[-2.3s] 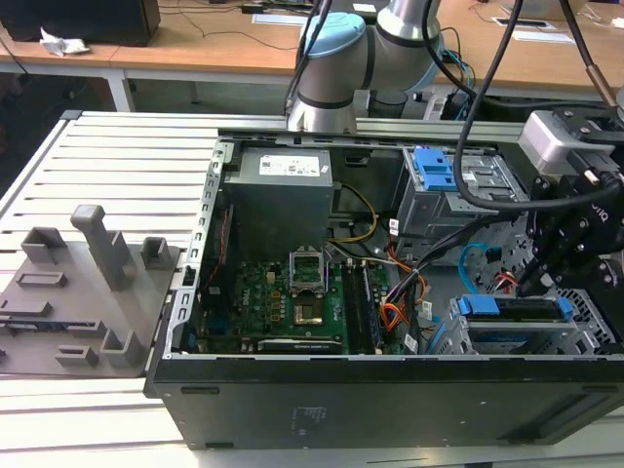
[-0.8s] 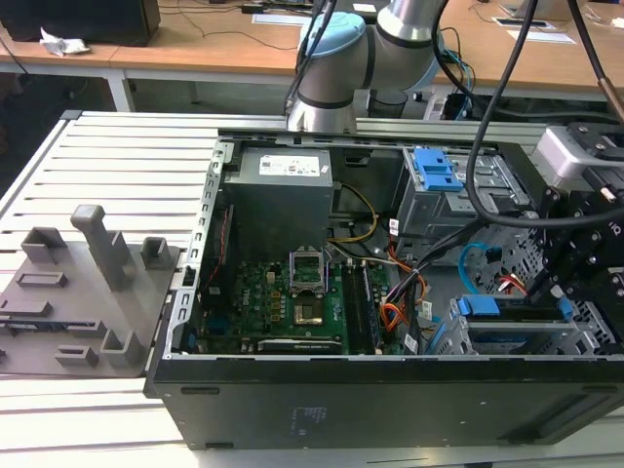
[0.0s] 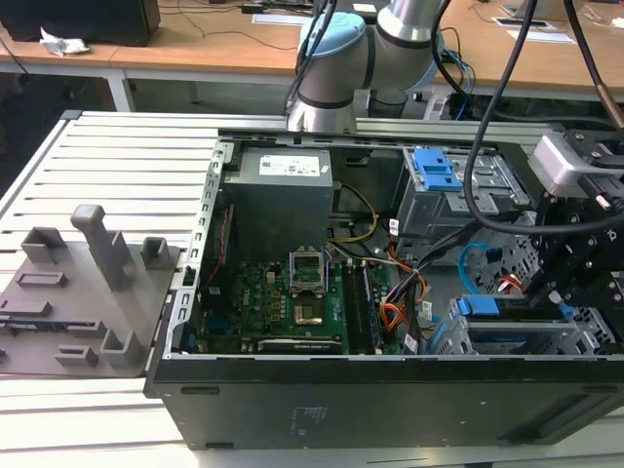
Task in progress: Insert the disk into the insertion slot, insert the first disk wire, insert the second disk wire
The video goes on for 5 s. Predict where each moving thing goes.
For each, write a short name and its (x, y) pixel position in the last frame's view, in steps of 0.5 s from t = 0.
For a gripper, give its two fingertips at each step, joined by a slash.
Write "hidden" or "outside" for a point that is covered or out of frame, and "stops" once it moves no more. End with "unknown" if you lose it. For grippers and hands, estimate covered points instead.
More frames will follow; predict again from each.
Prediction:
gripper: (538, 292)/(542, 298) (546, 278)/(553, 289) (563, 263)/(563, 264) (559, 264)/(559, 264) (542, 264)/(543, 265) (533, 265)/(533, 265) (525, 265)/(526, 265) (520, 266)/(520, 267) stops

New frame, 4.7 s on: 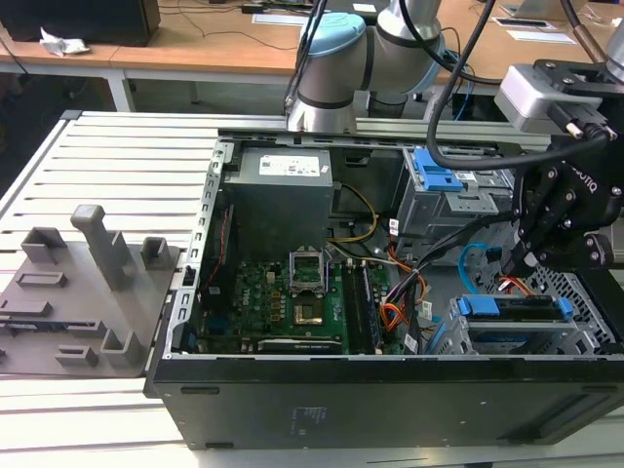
gripper: (517, 267)/(518, 268) (516, 265)/(519, 271) (513, 258)/(522, 276) (519, 249)/(529, 266) (515, 243)/(525, 260) (505, 224)/(513, 240) (501, 219)/(509, 234) (498, 223)/(509, 238) (494, 231)/(505, 245) (490, 238)/(502, 252) (487, 241)/(499, 256)

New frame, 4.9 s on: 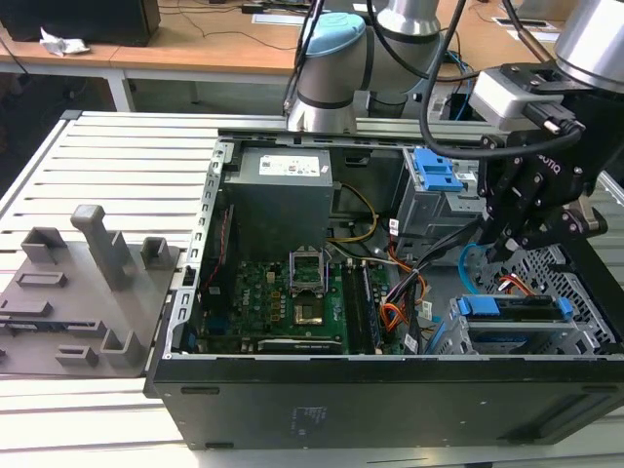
blue SATA data cable: (475, 265) (473, 265) (472, 265) (473, 267) (475, 270) (478, 273) (480, 275) (482, 278) (484, 278) (487, 277) (489, 276)
gripper: (487, 241)/(499, 255) (487, 242)/(498, 256) (490, 247)/(494, 252) (495, 257)/(499, 261) (504, 281)/(508, 287) (511, 289)/(515, 294) (513, 289)/(517, 294) (513, 288)/(516, 294) (513, 288)/(516, 293) (518, 287)/(521, 292) (522, 286)/(525, 292)

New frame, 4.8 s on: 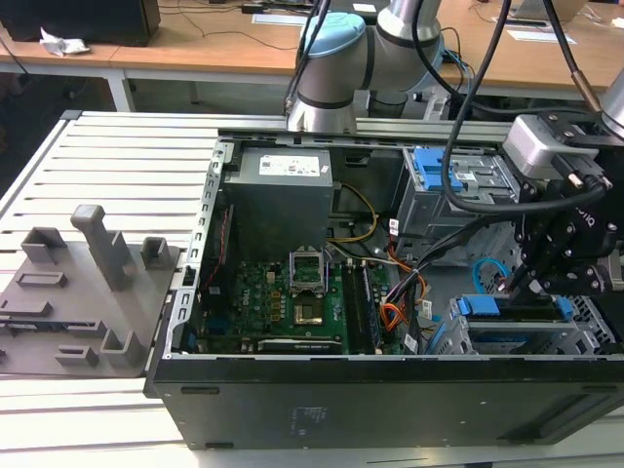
gripper: (520, 286)/(523, 292) (522, 287)/(525, 292) (522, 288)/(525, 293) (522, 289)/(525, 294) (523, 289)/(525, 294) (521, 286)/(527, 298) (528, 278)/(534, 289) (531, 278)/(534, 283) stops

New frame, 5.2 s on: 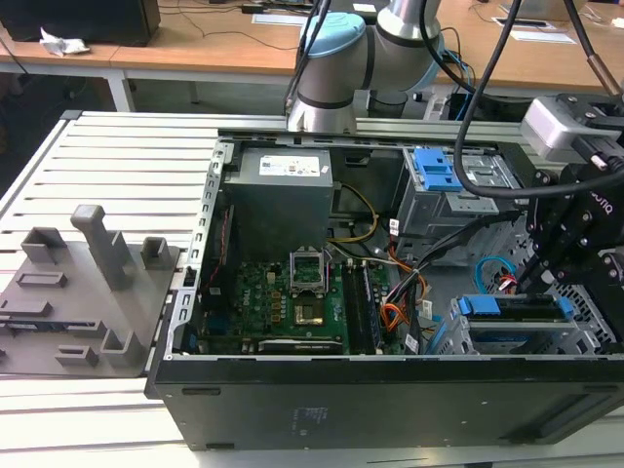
gripper: (531, 278)/(534, 283) (531, 284)/(534, 289) (531, 285)/(534, 290) (529, 286)/(532, 291) (529, 287)/(531, 292) (527, 289)/(530, 294) (526, 290)/(529, 295) (525, 287)/(531, 298) (532, 275)/(538, 286) (532, 275)/(539, 286) (524, 271)/(530, 283)

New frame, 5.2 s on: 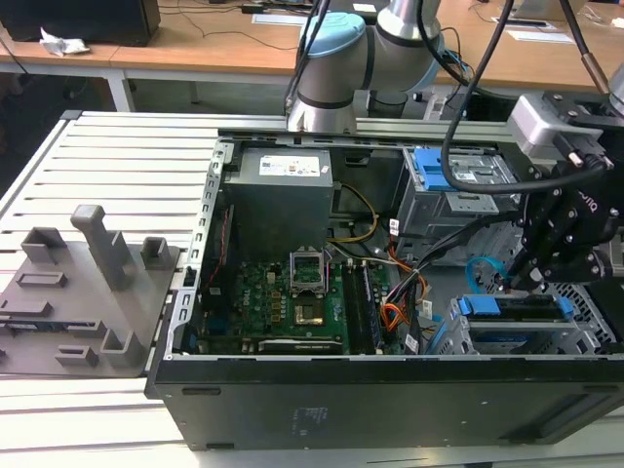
gripper: (519, 270)/(524, 281) (512, 270)/(517, 282) (499, 272)/(505, 283) (485, 273)/(490, 284) (482, 273)/(487, 284) (483, 276)/(485, 281) (484, 278)/(487, 283) (497, 282)/(499, 286) (507, 283)/(509, 288) (511, 285)/(514, 290) (514, 287)/(517, 292)

